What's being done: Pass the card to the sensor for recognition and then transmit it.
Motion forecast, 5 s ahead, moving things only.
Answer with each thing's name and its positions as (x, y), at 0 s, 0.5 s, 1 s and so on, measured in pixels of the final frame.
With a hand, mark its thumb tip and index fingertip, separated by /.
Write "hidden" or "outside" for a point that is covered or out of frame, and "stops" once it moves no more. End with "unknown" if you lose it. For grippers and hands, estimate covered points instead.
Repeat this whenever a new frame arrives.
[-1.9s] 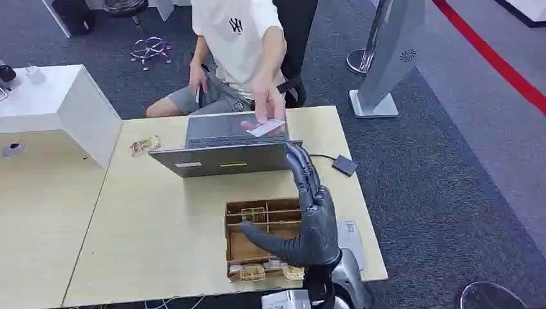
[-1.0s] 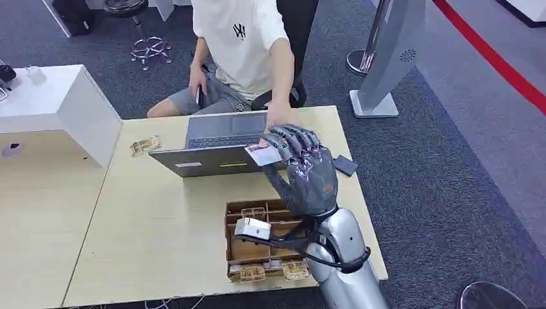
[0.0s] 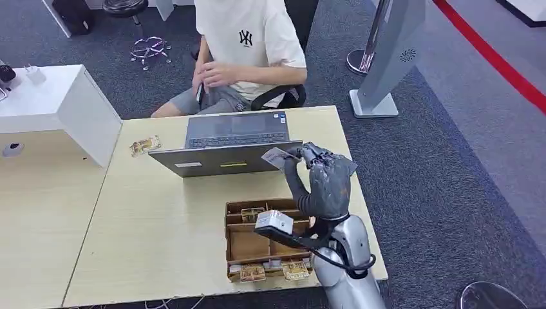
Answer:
white ID card: (281, 159) (302, 177) (322, 194) (341, 211) (359, 227) (356, 236) (354, 239) (352, 239) stops
robot hand: (288, 160)/(290, 152) (318, 173)/(318, 167) (342, 188)/(342, 184) (359, 205)/(359, 202) (375, 222)/(376, 220) (369, 230)/(368, 228) (365, 234)/(363, 230) (363, 235)/(361, 230) stops
human hand on the right: (200, 70)/(195, 80) (206, 78)/(204, 89) (209, 82)/(210, 94) (208, 80)/(209, 91) (207, 79)/(209, 89) (206, 77)/(208, 88) (205, 76)/(207, 87) (204, 75)/(206, 86) (203, 74)/(204, 85) (206, 77)/(207, 88) (211, 81)/(213, 93)

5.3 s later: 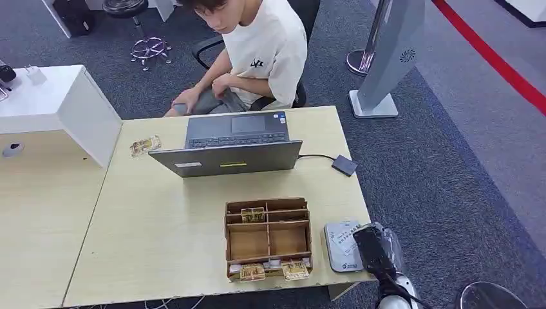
white ID card: (348, 238) (361, 224) (374, 210) (358, 183) (313, 147) (271, 119) (228, 97) (182, 83) hidden hidden hidden
robot hand: (358, 235)/(357, 230) (374, 223)/(373, 218) (389, 211)/(389, 206) (373, 186)/(372, 180) (325, 151)/(323, 142) (277, 122)/(278, 111) (263, 129)/(264, 100) (268, 167)/(269, 126) (287, 194)/(282, 180) (278, 215)/(274, 199) (274, 230)/(271, 209)
human hand on the left: (188, 112)/(175, 110) (186, 109)/(172, 104) (183, 105)/(170, 99) (185, 108)/(170, 103) (186, 111)/(171, 110) (184, 109)/(169, 106) (181, 94)/(166, 93) (186, 81)/(171, 84) (195, 85)/(184, 85) (191, 77)/(183, 76) (191, 77)/(183, 78)
human hand on the right: (214, 84)/(217, 96) (213, 84)/(216, 98) (213, 85)/(215, 99) (208, 85)/(208, 96) (232, 92)/(233, 103) (268, 102)/(265, 110) (230, 92)/(223, 93) (189, 84)/(189, 92) (186, 89)/(185, 101) (179, 81)/(178, 92) (179, 79)/(178, 92)

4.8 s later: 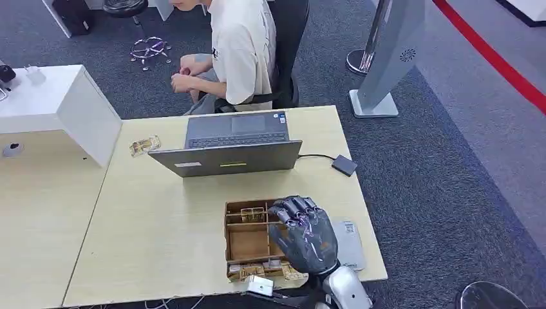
yellow printed card: hidden hidden hidden hidden (293, 221) (293, 221) (294, 222) (300, 204) (326, 179) (300, 172) (247, 137)
robot hand: (272, 228)/(270, 210) (276, 233)/(272, 208) (276, 236)/(272, 213) (287, 231)/(286, 209) (297, 226)/(298, 203) (301, 227)/(300, 209) (305, 225)/(303, 216) (315, 213)/(315, 202) (341, 191)/(341, 180) (318, 182)/(317, 170) (272, 144)/(267, 132)
human hand on the left: (189, 73)/(182, 71) (195, 85)/(184, 88) (203, 90)/(195, 93) (206, 94)/(198, 98) (206, 96)/(197, 102) (220, 104)/(211, 108) (222, 106)/(212, 109) (213, 95)/(206, 101) (216, 102)/(207, 106) (220, 102)/(211, 106) (221, 102)/(208, 108)
human hand on the right: (175, 76)/(173, 87) (185, 85)/(185, 98) (193, 89)/(195, 99) (192, 91)/(196, 102) (192, 94)/(195, 102) (198, 89)/(201, 99) (200, 92)/(201, 102) (207, 91)/(202, 106) (202, 94)/(197, 103) (209, 89)/(210, 100) (241, 95)/(246, 108)

